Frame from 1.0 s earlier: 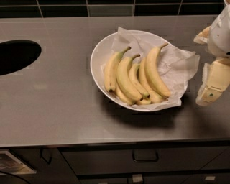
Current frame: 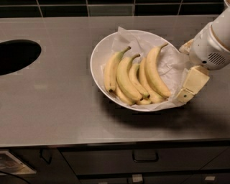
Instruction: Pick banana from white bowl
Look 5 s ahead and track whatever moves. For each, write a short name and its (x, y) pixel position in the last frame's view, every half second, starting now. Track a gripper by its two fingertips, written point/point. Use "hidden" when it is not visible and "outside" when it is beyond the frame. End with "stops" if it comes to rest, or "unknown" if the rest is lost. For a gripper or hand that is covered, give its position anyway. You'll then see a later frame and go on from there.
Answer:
robot gripper: (175, 102)/(180, 50) (161, 99)/(169, 53) (161, 99)/(171, 52) (159, 99)/(172, 52) (154, 98)/(170, 50) (149, 96)/(169, 47) (146, 95)/(167, 49) (143, 94)/(166, 50) (142, 95)/(165, 58) (144, 93)/(164, 62) (148, 89)/(165, 66)

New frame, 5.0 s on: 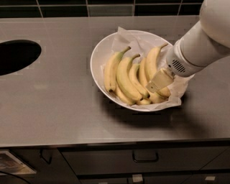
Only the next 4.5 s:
yellow banana: (155, 71) (155, 71) (155, 71) (155, 71) (155, 71) (154, 71) (154, 70) (155, 69) (170, 63) (175, 55)
robot gripper: (148, 89)/(165, 66) (147, 88)/(162, 66) (143, 88)/(159, 66) (143, 86)/(160, 67) (143, 85)/(160, 68) (144, 84)/(160, 69) (146, 84)/(160, 70) (147, 81)/(160, 69) (163, 72)/(173, 61) (170, 63)/(178, 52)

